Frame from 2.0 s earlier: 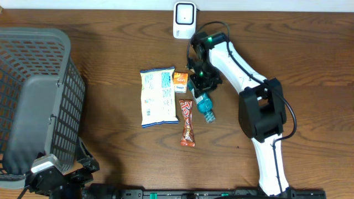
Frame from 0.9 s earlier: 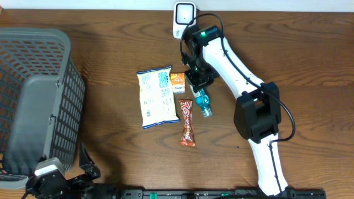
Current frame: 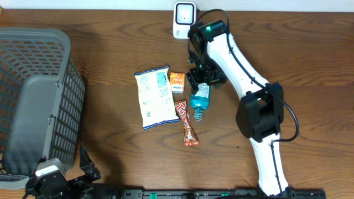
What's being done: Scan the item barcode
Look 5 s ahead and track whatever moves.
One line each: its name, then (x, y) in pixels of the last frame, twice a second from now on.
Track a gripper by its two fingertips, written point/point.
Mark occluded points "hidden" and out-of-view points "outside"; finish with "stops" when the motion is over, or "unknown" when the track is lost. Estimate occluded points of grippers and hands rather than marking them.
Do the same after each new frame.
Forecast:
teal mouthwash bottle: (200, 95) (200, 95) (200, 95) (200, 95) (200, 95) (203, 97) (207, 100) (210, 102) (211, 103) (211, 103) (210, 100)
robot's right gripper: (195, 94)/(215, 88) (211, 80)/(237, 76) (215, 82)/(244, 79) (194, 91)/(217, 92) (193, 100)/(214, 104) (193, 99)/(203, 101) (201, 100)/(206, 102) (207, 106)/(218, 105) (209, 109)/(216, 108) (210, 112)/(217, 111) (208, 108)/(214, 107)

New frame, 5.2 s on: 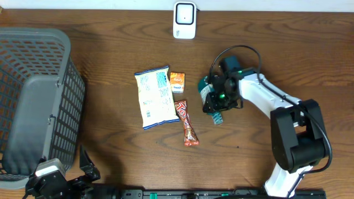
teal mouthwash bottle: (210, 99) (194, 102) (194, 105) (194, 108) (194, 108) (193, 111) (192, 106) (192, 95) (192, 88) (193, 84) (193, 62)
red Top candy bar: (186, 123) (186, 124) (187, 125) (187, 126) (187, 127) (189, 130) stops
robot's right gripper: (205, 109)/(211, 108) (193, 111)/(197, 109) (194, 118)/(199, 114) (191, 121)/(203, 114) (197, 120)/(201, 118) (192, 125)/(196, 123) (193, 119)/(196, 118) (189, 107)/(192, 105) (190, 104)/(192, 101) (191, 99)/(194, 95) (194, 72)/(199, 67)

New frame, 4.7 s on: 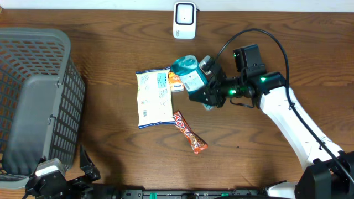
teal mouthwash bottle: (193, 81) (193, 49) (191, 34) (187, 19) (230, 19) (275, 22) (322, 45) (346, 88) stops
robot's right gripper: (191, 93)/(194, 89) (194, 57)/(200, 53) (195, 22)/(200, 17) (195, 19)/(198, 14) (208, 28)/(212, 23) (290, 20)/(298, 17) (331, 70)/(339, 70) (341, 89)/outside (325, 54)/outside (232, 25)/(261, 21) (160, 80)/(182, 74)

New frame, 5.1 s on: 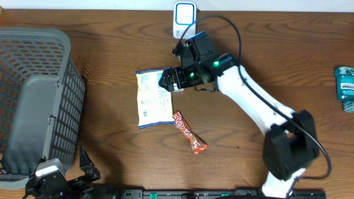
white and yellow snack bag: (155, 97) (155, 97) (155, 97) (151, 97) (147, 96) (147, 95) (176, 88) (204, 75) (200, 83) (179, 102) (173, 108)
small orange packet: (176, 81) (176, 81) (176, 81) (177, 81) (178, 80) (180, 80) (187, 81) (185, 81) (185, 81) hidden (165, 93)
robot's right gripper: (160, 83)/(182, 79) (161, 95)/(181, 97) (157, 95)/(175, 98) (157, 98)/(171, 102) (148, 98)/(158, 102) (152, 102)/(152, 102) (178, 92)/(178, 92) (219, 83)/(219, 83) (206, 98)/(206, 98) (182, 115)/(185, 113) (172, 128)/(186, 114)

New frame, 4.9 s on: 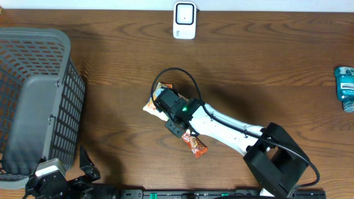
white and yellow snack bag: (172, 108) (177, 107) (179, 106) (179, 106) (177, 105) (184, 107) (185, 90) (185, 82) (187, 88) (185, 86) (178, 80)
robot's right gripper: (174, 126)/(182, 117) (168, 120)/(186, 100) (169, 128)/(183, 105) (170, 121)/(183, 98) (175, 116)/(181, 106) (185, 113)/(185, 113) (183, 89)/(183, 89) (184, 82)/(184, 82) (186, 87)/(186, 87) (189, 84)/(189, 84) (189, 73)/(189, 73)

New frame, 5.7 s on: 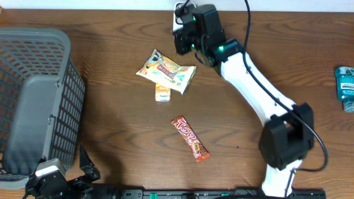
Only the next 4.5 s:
white and yellow snack bag: (167, 72) (167, 72) (167, 72) (168, 74) (174, 67) (186, 64) (197, 65) (194, 50) (182, 30) (170, 15)
robot's right gripper: (174, 31)/(174, 31) (164, 71)/(180, 59) (161, 85)/(175, 70) (171, 79)/(171, 79) (169, 65)/(169, 65) (191, 68)/(191, 68) (193, 70)/(193, 70) (193, 58)/(193, 58) (183, 30)/(183, 30) (172, 2)/(172, 2)

